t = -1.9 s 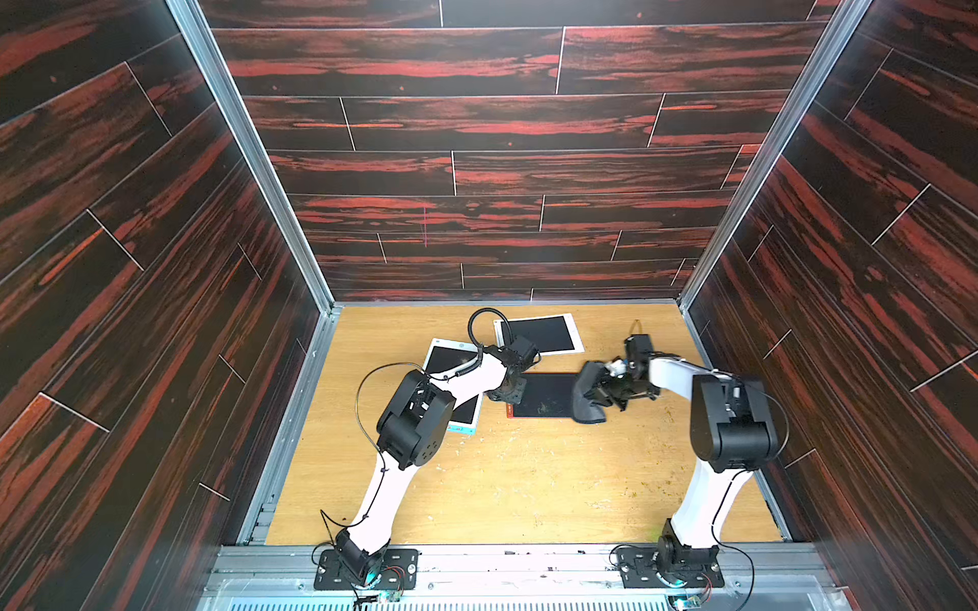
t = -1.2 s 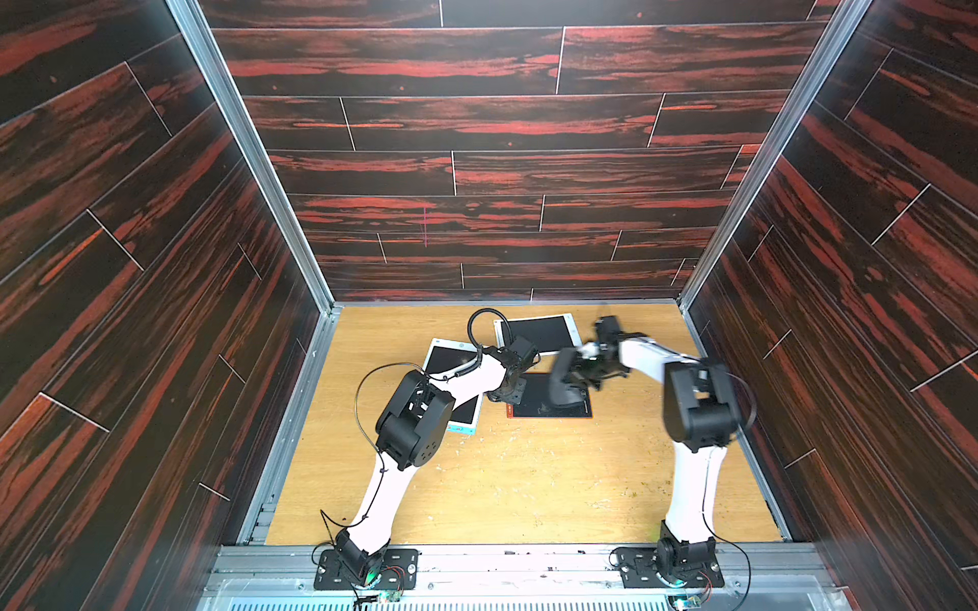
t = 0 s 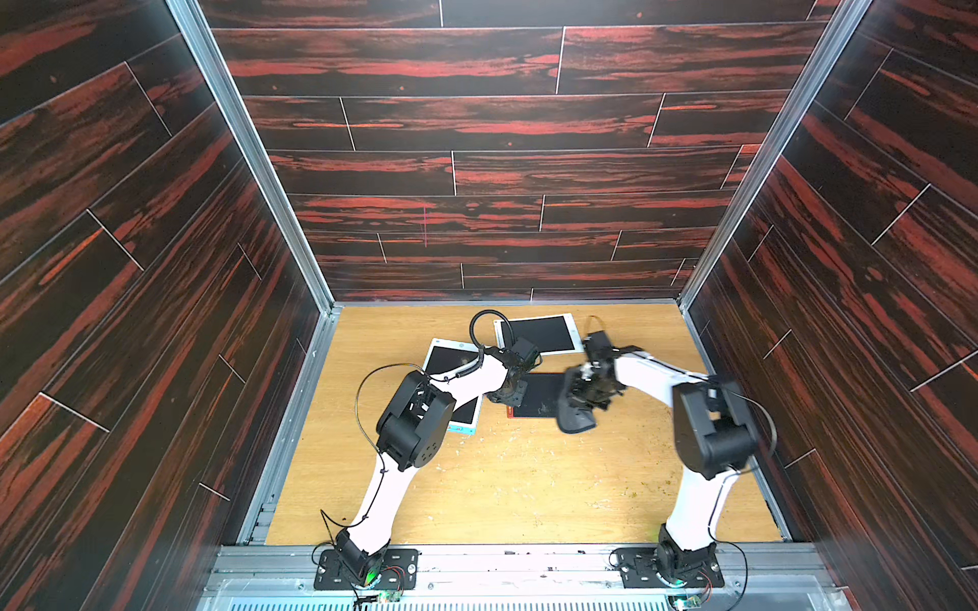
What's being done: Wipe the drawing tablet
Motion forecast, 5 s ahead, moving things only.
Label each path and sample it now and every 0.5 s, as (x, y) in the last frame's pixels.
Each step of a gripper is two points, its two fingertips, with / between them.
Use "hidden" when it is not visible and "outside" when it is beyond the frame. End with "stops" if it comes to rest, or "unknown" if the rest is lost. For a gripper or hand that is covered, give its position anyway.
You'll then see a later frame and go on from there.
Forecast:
dark grey cloth: (576, 402) (553, 399) (613, 385) (615, 390) (617, 394) (629, 396) (648, 392) (645, 398) stops
robot's left gripper: (500, 396)/(510, 400) (500, 396)/(509, 400) (505, 388)/(515, 391) (517, 364)/(527, 365) (514, 364)/(525, 365) (492, 331)/(508, 331) (414, 355)/(429, 347) (410, 370)/(424, 361) (410, 378)/(424, 369) (414, 387)/(426, 377) (416, 392)/(428, 382)
robot's right gripper: (571, 406)/(572, 407) (549, 404)/(550, 405) (610, 387)/(611, 388) (616, 390)/(618, 391) (614, 401)/(615, 402) (624, 396)/(626, 397) (648, 386)/(655, 393) (610, 367)/(645, 383) (521, 384)/(546, 392) (479, 402)/(503, 408) (463, 404)/(486, 410)

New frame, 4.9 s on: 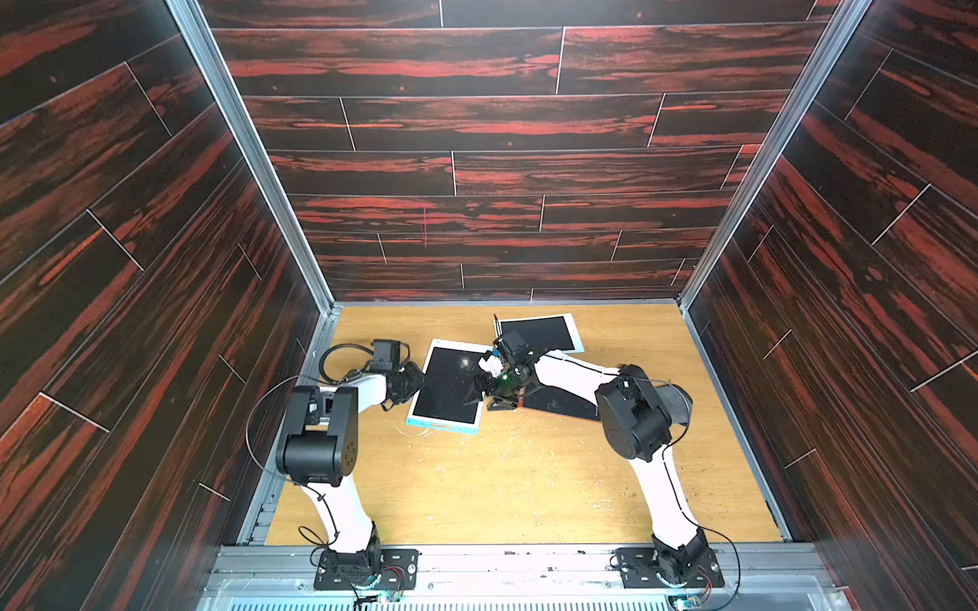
red-edged black drawing tablet: (561, 394) (562, 394) (578, 400) (582, 402) (582, 402) (582, 402) (582, 402) (583, 402) (584, 393) (583, 377) (582, 371)
large white tablet with blue edge: (451, 385) (461, 398) (480, 434) (489, 467) (497, 465) (503, 462) stops
robot's left gripper: (415, 389)/(427, 379) (425, 402)/(438, 393) (445, 434)/(459, 426) (442, 455)/(457, 448) (475, 445)/(490, 439) (506, 427)/(520, 422) (466, 403)/(483, 397) (456, 420)/(473, 415) (456, 418)/(472, 412) stops
robot's right gripper: (464, 402)/(487, 408) (468, 419)/(492, 425) (487, 466)/(514, 470) (470, 521)/(500, 517) (460, 533)/(491, 529) (467, 508)/(499, 506) (534, 383)/(564, 393) (569, 419)/(602, 429) (575, 422)/(608, 430) (560, 390)/(591, 397) (620, 369)/(654, 388)

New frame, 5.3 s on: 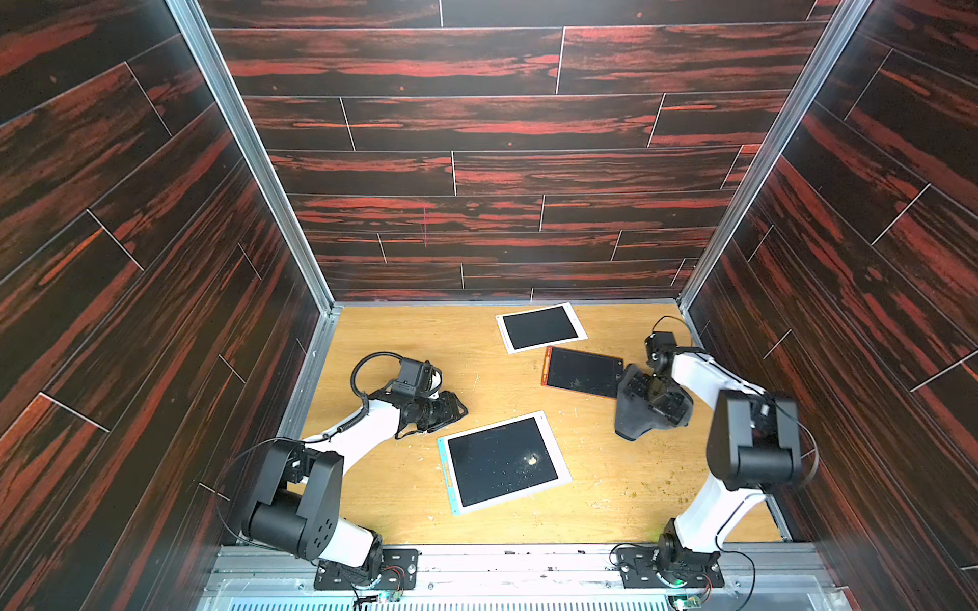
dark grey cloth: (649, 403) (648, 404) (636, 399) (575, 371) (564, 388) (557, 416) (524, 428) (497, 437) (489, 446) (484, 455) (519, 460)
robot's left gripper: (451, 419)/(466, 412) (441, 437)/(458, 430) (434, 448)/(451, 441) (433, 457)/(449, 449) (440, 444)/(455, 435) (459, 407)/(472, 398) (440, 418)/(455, 414) (443, 442)/(457, 441) stops
robot's right gripper: (633, 400)/(666, 421) (635, 407)/(649, 418) (650, 398)/(652, 400) (577, 371)/(579, 371) (564, 388)/(566, 389) (562, 418)/(564, 418) (523, 428)/(525, 428) (499, 434)/(501, 434) (466, 460)/(468, 461) (483, 461)/(485, 461) (523, 457)/(526, 458)

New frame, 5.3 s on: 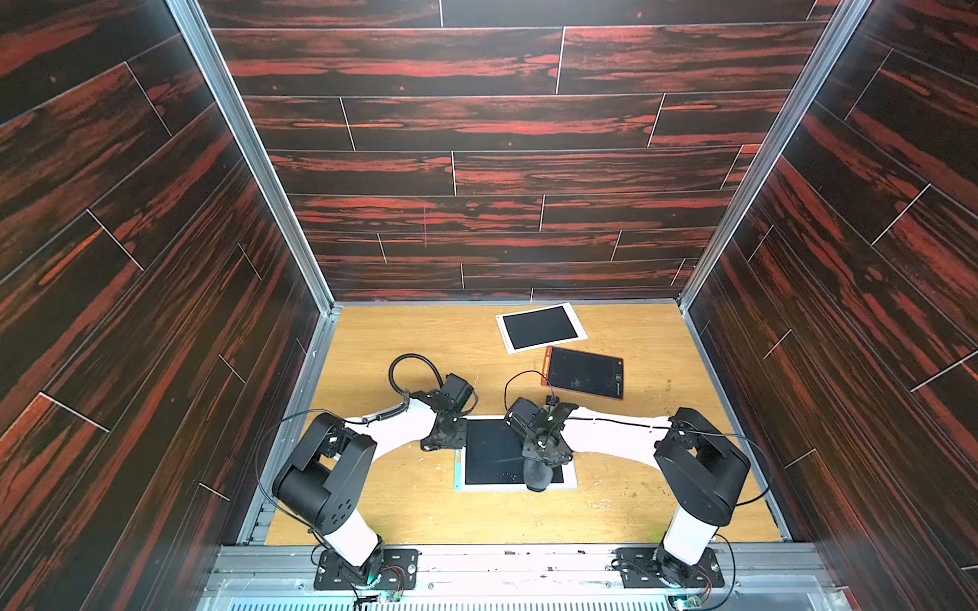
dark grey cloth: (539, 463) (596, 478) (617, 457) (626, 437) (623, 431) (612, 422) (604, 415) (602, 415) (598, 413) (601, 415) (605, 418)
robot's left gripper: (443, 441)/(456, 441) (449, 440)/(462, 440) (447, 429)/(462, 429) (444, 419)/(459, 418) stops
robot's right gripper: (546, 454)/(548, 455) (611, 478)/(613, 478) (600, 446)/(603, 446) (662, 441)/(665, 441) (613, 429)/(633, 431) (612, 387)/(652, 403) (611, 412)/(648, 429) (612, 417)/(642, 438) (599, 400)/(632, 418) (594, 405)/(628, 419) (614, 414)/(616, 414)

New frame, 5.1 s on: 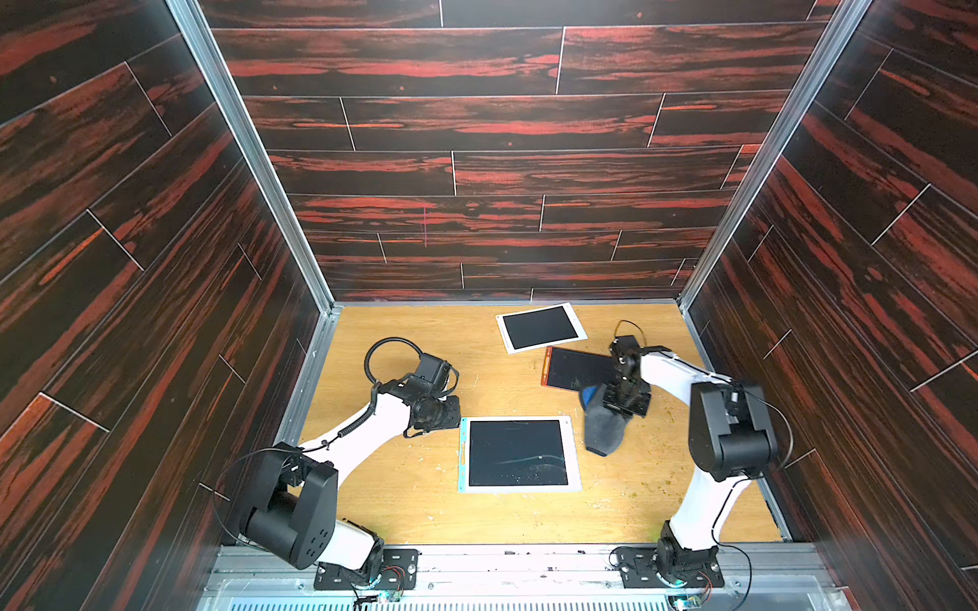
dark grey cloth: (605, 419) (592, 419) (533, 448) (494, 470) (489, 475) (490, 477) (491, 478) (507, 482) (524, 486) (539, 485) (550, 486)
robot's left gripper: (444, 420)/(459, 418) (442, 426)/(457, 425) (440, 438)/(454, 436) (434, 442)/(448, 439) (436, 446)/(451, 444) (452, 452)/(466, 453) stops
robot's right gripper: (619, 415)/(621, 416) (612, 382)/(616, 382) (536, 420)/(540, 419) (484, 447)/(487, 446) (480, 466)/(483, 465) (480, 465)/(483, 465) (481, 465)/(484, 465) (496, 469)/(499, 470) (525, 473)/(528, 474) (542, 471)/(545, 473) (552, 474)/(554, 476)

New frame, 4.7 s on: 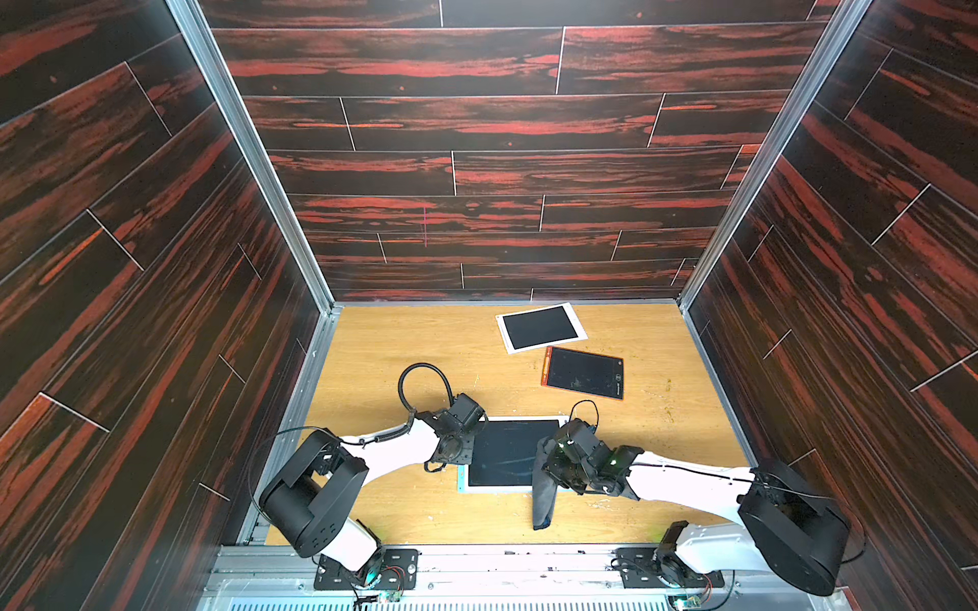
dark grey cloth: (546, 484) (553, 487) (563, 494) (579, 490) (566, 472) (547, 468) (538, 450) (573, 432) (637, 414) (673, 403) (669, 402)
robot's left gripper: (451, 452)/(461, 453) (451, 452)/(461, 453) (451, 452)/(461, 453) (452, 452)/(461, 453) (452, 454)/(462, 454) (452, 455)/(462, 456) (453, 455)/(462, 456) (457, 456)/(467, 456) (449, 438)/(461, 438) (453, 428)/(468, 428) (455, 433)/(474, 433)
robot's right gripper: (548, 472)/(550, 474) (556, 475)/(559, 477) (564, 478)/(567, 480) (614, 477)/(618, 479) (567, 448)/(571, 449) (538, 455)/(541, 456) (486, 434)/(489, 435) (576, 450)/(579, 451) (675, 381)/(678, 384) (672, 371)/(703, 398) (637, 363)/(666, 380)

